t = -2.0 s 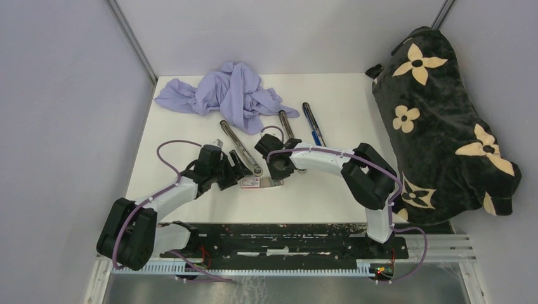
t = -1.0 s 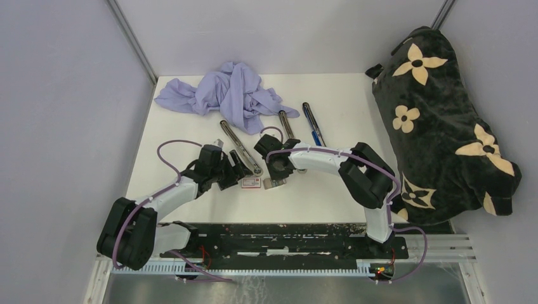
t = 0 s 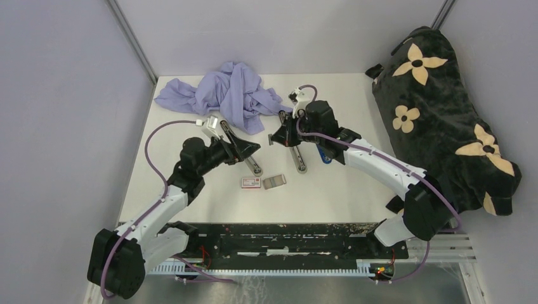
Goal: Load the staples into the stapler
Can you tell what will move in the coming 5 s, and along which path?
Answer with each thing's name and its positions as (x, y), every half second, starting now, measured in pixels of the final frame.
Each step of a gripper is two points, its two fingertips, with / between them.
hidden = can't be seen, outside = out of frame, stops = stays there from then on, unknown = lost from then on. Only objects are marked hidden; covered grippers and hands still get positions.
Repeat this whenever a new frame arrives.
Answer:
strip of staples: (271, 139) (262, 131) (258, 128) (257, 127) (256, 127) (258, 129) (259, 133) (262, 140) (266, 147) (266, 153) (266, 157)
robot's left gripper: (249, 148)/(259, 145) (254, 135)/(261, 138) (257, 129)/(260, 131) (259, 132)/(260, 133) (259, 132)/(259, 133) (259, 132)/(259, 132) (260, 137)/(260, 137) (262, 144)/(263, 144) (263, 152)/(263, 154) (263, 157)/(264, 159) (264, 159)/(264, 160)
robot's right gripper: (271, 138)/(271, 138) (262, 129)/(262, 129) (259, 128)/(259, 128) (258, 126)/(258, 126) (258, 128)/(258, 128) (258, 128)/(258, 128) (264, 129)/(265, 127) (270, 133)/(274, 125) (265, 146)/(267, 137) (263, 154)/(264, 150) (264, 153)/(264, 152)

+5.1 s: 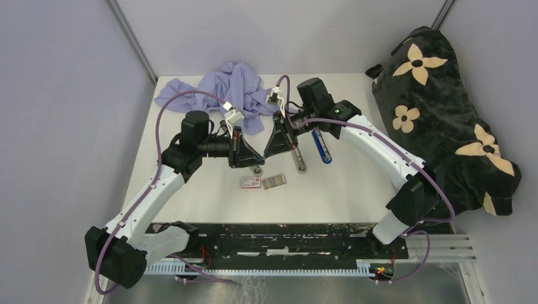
strip of staples: (266, 157) (280, 157) (292, 155) (298, 152) (298, 152) (298, 153) (298, 155) hidden hidden hidden hidden
robot's left gripper: (263, 160)/(264, 161) (252, 149)/(261, 155) (223, 139)/(242, 141) (212, 141)/(233, 140) (209, 142)/(231, 140) (208, 141)/(230, 140) (208, 142)/(230, 140) (208, 142)/(229, 140) (208, 143)/(229, 140) (208, 143)/(229, 141) (219, 151)/(238, 148)
robot's right gripper: (265, 153)/(265, 153) (281, 154)/(281, 153) (296, 154)/(297, 153) (299, 150)/(300, 149) (300, 150)/(301, 150) (299, 151)/(300, 150) (298, 151)/(300, 151) (298, 153)/(300, 152) (298, 154)/(299, 153) (299, 160)/(303, 158) (290, 154)/(299, 150)

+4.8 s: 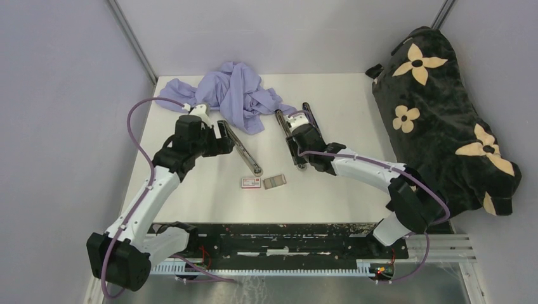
strip of staples: (272, 182) (272, 182) (272, 182) (272, 182) (273, 182) (274, 181) (276, 158) (274, 138) (268, 127) stops
robot's left gripper: (213, 145)/(233, 143) (225, 165)/(242, 159) (228, 174)/(244, 166) (229, 174)/(245, 166) (229, 175)/(245, 166) (230, 172)/(245, 164) (235, 157)/(249, 150) (247, 139)/(257, 137) (260, 132)/(265, 135) (268, 132)/(270, 135) (268, 130)/(269, 132)
robot's right gripper: (294, 155)/(302, 151) (281, 168)/(290, 164) (269, 178)/(278, 174) (268, 182)/(276, 178) (269, 181)/(274, 178) (272, 178)/(274, 177) (274, 152)/(276, 151) (276, 131)/(277, 131) (267, 125)/(268, 124) (265, 121)/(266, 121) (265, 126)/(266, 125)

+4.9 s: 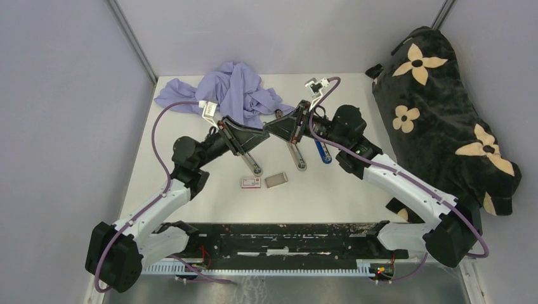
strip of staples: (265, 126) (267, 126) (267, 126) (267, 128) (269, 137) (270, 146) (272, 155) (273, 160) (275, 161) (284, 158) (298, 153)
robot's left gripper: (268, 130)/(269, 133) (268, 131)/(268, 131) (268, 130)/(268, 131) (268, 131)/(268, 132) (268, 134)/(269, 135) (265, 145)/(266, 147) (270, 159)/(271, 161) (272, 161)/(272, 163) (273, 163)/(274, 165) (269, 156)/(273, 164) (240, 140)/(259, 149)
robot's right gripper: (265, 126)/(265, 125) (267, 126)/(267, 126) (266, 127)/(267, 126) (265, 127)/(266, 126) (268, 134)/(271, 131) (275, 141)/(279, 127) (273, 154)/(276, 143) (273, 159)/(274, 152) (274, 160)/(274, 157) (279, 159)/(279, 157) (299, 152)/(300, 150)

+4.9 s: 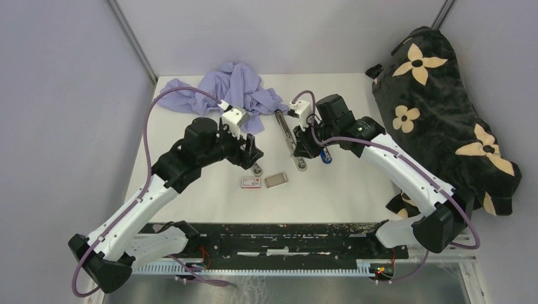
strip of staples: (294, 155) (313, 145) (321, 141) (323, 142) (323, 143) hidden hidden hidden (323, 144) stops
robot's left gripper: (247, 142)/(263, 153) (220, 144)/(243, 145) (202, 146)/(225, 143) (200, 147)/(223, 143) (200, 147)/(223, 142) (200, 148)/(223, 143) (200, 147)/(223, 143) (205, 154)/(223, 144) (215, 161)/(230, 148) (219, 155)/(230, 141) (223, 148)/(231, 133)
robot's right gripper: (295, 153)/(296, 151) (314, 141)/(316, 140) (324, 139)/(325, 138) (324, 141)/(326, 140) (324, 141)/(326, 141) (323, 143)/(327, 142) (318, 146)/(327, 144) (280, 157)/(294, 148) (257, 174)/(270, 162) (253, 169)/(260, 162) (255, 166)/(257, 164)

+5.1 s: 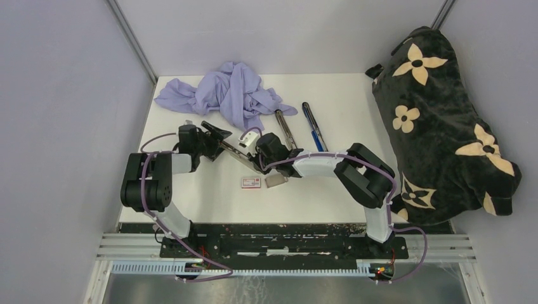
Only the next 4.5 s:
grey metal stapler: (238, 152) (238, 150) (242, 152) (244, 153) (245, 155) (247, 156) (247, 157) (248, 158) (242, 153) (239, 152)
robot's left gripper: (223, 148)/(230, 133) (224, 138)/(229, 129) (228, 135)/(237, 130) (227, 139)/(238, 136) (225, 141)/(238, 139) (227, 148)/(242, 146) (225, 152)/(244, 150) (223, 153)/(242, 147) (214, 162)/(228, 150) (216, 165)/(230, 152)
robot's right gripper: (255, 166)/(257, 164) (257, 164)/(258, 162) (257, 163)/(258, 162) (254, 163)/(255, 161) (251, 162)/(252, 160) (247, 158)/(248, 156) (246, 157)/(248, 154) (251, 164)/(257, 155) (246, 159)/(252, 149) (245, 155)/(248, 151)

